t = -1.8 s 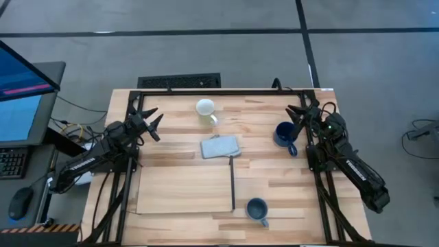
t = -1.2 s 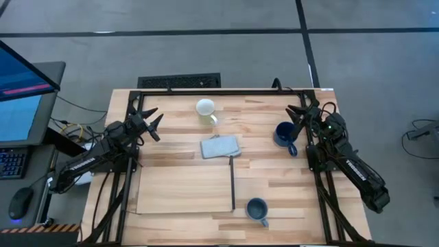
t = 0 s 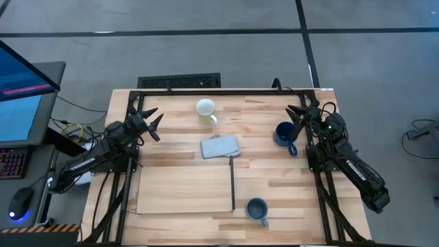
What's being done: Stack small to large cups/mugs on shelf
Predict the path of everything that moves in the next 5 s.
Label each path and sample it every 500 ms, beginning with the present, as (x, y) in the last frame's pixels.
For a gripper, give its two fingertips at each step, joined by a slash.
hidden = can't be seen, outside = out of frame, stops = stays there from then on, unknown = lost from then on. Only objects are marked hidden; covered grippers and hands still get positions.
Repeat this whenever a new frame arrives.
robot's right gripper: (286, 109)/(288, 105) (286, 109)/(288, 105) (286, 109)/(288, 105) (286, 109)/(288, 105) (286, 109)/(288, 105) (286, 108)/(288, 106) (287, 107)/(288, 106) (286, 107)/(288, 106) (285, 109)/(289, 104) (290, 115)/(292, 103) (273, 120)/(276, 107)

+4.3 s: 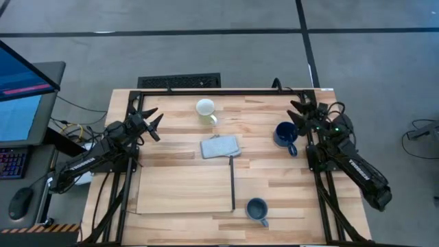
robot's right gripper: (288, 110)/(291, 101) (285, 117)/(288, 103) (255, 138)/(256, 121) (253, 181)/(249, 164) (257, 206)/(254, 189) (254, 208)/(252, 192) (248, 210)/(249, 193) (252, 208)/(253, 192) (252, 207)/(250, 191) (251, 204)/(249, 193) (251, 203)/(250, 195)

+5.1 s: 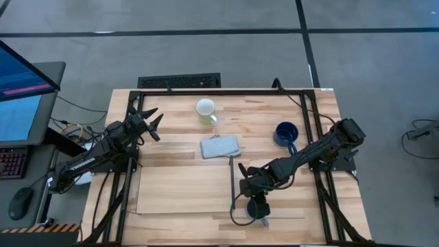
small gray-blue mug: (257, 210) (254, 210) (254, 203) (253, 181) (236, 157) (213, 158) (211, 172) (212, 177) (213, 179) stops
robot's right gripper: (250, 203)/(250, 196) (251, 202)/(250, 202) (252, 194)/(252, 194) (255, 168)/(255, 168) (237, 139)/(237, 139) (213, 149)/(213, 149) (210, 161)/(210, 161) (211, 167)/(211, 167) (212, 168)/(212, 168) (213, 170)/(213, 170) (213, 171)/(213, 171)

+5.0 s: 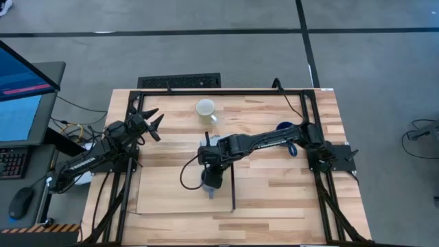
robot's right gripper: (213, 171)/(213, 171) (213, 175)/(214, 172) (212, 175)/(213, 172) (210, 176)/(211, 174) (210, 176)/(211, 174) (210, 178)/(212, 175) (210, 179)/(212, 175) (209, 181)/(213, 173) (208, 181)/(213, 173) (210, 180)/(214, 172) (213, 171)/(217, 163)

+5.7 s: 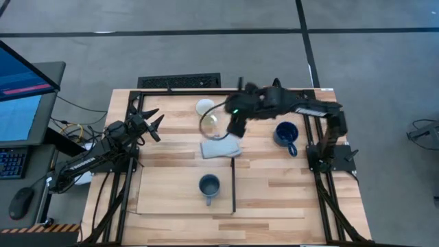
robot's right gripper: (232, 116)/(236, 106) (267, 85)/(274, 76) (283, 97)/(291, 90) (287, 106)/(296, 101) (287, 116)/(294, 110) (284, 124)/(290, 117) (281, 127)/(286, 119) (288, 131)/(294, 126) (287, 130)/(293, 125) (287, 132)/(292, 128) (288, 130)/(289, 130)

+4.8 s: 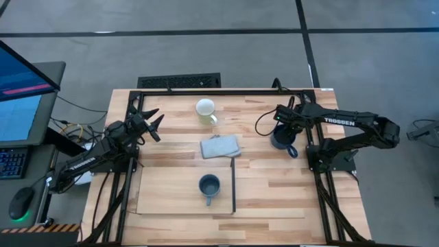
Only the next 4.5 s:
large navy mug: (283, 139) (269, 130) (255, 121) (239, 114) (214, 120) (202, 128) (198, 137) (208, 130) (217, 125) (225, 122)
robot's right gripper: (288, 131)/(291, 129) (283, 131)/(284, 131) (270, 116)/(271, 116) (250, 104)/(251, 104) (220, 108)/(221, 108) (206, 116)/(206, 115) (201, 126)/(202, 125) (211, 119)/(211, 118) (217, 114)/(217, 113) (227, 111)/(227, 110)

